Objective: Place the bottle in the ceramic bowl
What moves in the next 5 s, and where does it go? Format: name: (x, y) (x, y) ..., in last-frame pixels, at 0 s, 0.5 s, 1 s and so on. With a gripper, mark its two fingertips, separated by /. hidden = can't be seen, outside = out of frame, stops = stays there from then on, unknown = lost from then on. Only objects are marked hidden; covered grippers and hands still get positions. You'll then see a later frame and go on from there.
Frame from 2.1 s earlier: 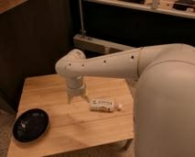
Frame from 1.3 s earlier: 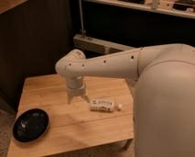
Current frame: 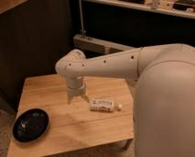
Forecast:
robot's right gripper: (69, 102)/(88, 100) (69, 100)/(88, 97) (73, 93)/(87, 82) (79, 89)/(88, 76) (79, 89)/(88, 76) (95, 96)/(101, 82) (102, 105)/(105, 91) (101, 106)/(105, 92) (98, 118)/(102, 102) (100, 113)/(103, 98) (100, 111)/(103, 96)

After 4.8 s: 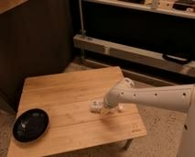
white labeled plastic bottle: (105, 107) (106, 107) (106, 107) (106, 106) (103, 103) (86, 105) (62, 109) (36, 114) (27, 120) (26, 122) (30, 121)
robot's right gripper: (100, 111)/(103, 96) (100, 111)/(103, 96) (100, 111)/(103, 96) (105, 111)/(108, 96) (105, 102)/(105, 97) (89, 101)/(89, 100) (71, 100)/(70, 99) (42, 106)/(42, 104) (25, 111)/(24, 110) (34, 117)/(29, 112) (43, 119)/(30, 106)

